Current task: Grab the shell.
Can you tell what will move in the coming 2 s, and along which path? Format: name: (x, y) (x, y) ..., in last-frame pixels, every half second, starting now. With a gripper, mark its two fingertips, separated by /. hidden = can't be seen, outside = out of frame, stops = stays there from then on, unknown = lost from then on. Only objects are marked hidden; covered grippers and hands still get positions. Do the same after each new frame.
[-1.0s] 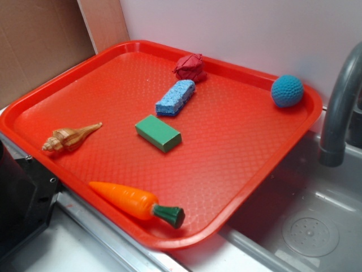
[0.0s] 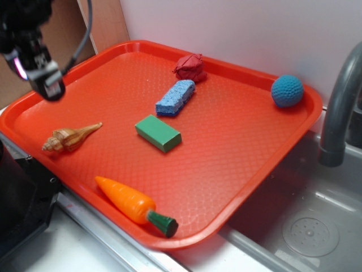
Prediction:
tan spiral seashell: (70, 138) (70, 138) (72, 133) (63, 80) (54, 28)
robot's right gripper: (34, 78)/(58, 93) (36, 122)/(57, 140) (66, 139)/(84, 158) (64, 119)/(81, 137) (51, 30)/(75, 47)

